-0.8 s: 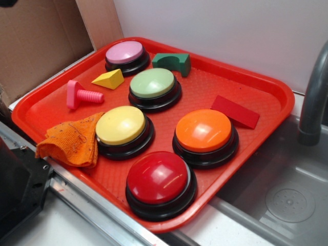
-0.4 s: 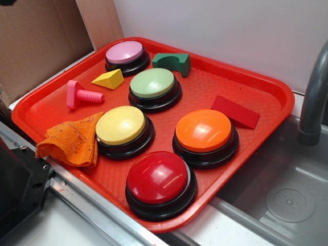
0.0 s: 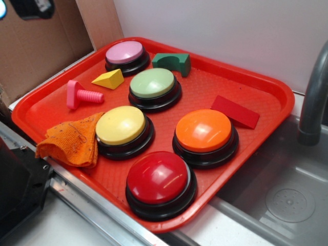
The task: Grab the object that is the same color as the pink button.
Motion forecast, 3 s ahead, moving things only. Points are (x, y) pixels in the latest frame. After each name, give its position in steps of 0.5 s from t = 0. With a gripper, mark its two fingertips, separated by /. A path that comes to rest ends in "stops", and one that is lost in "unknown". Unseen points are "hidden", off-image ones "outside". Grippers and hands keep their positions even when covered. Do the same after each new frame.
pink toy bolt: (82, 95) (82, 95) (82, 95) (81, 94) (79, 91) (77, 87) (72, 63)
yellow wedge block: (110, 79) (110, 79) (110, 79) (117, 80) (124, 80) stops
robot's right gripper: (3, 19)/(41, 17) (47, 54)/(86, 38) (69, 84)/(100, 64) (67, 102)/(96, 84) (66, 108)/(93, 91) (65, 105)/(91, 92) (60, 79)/(91, 70)

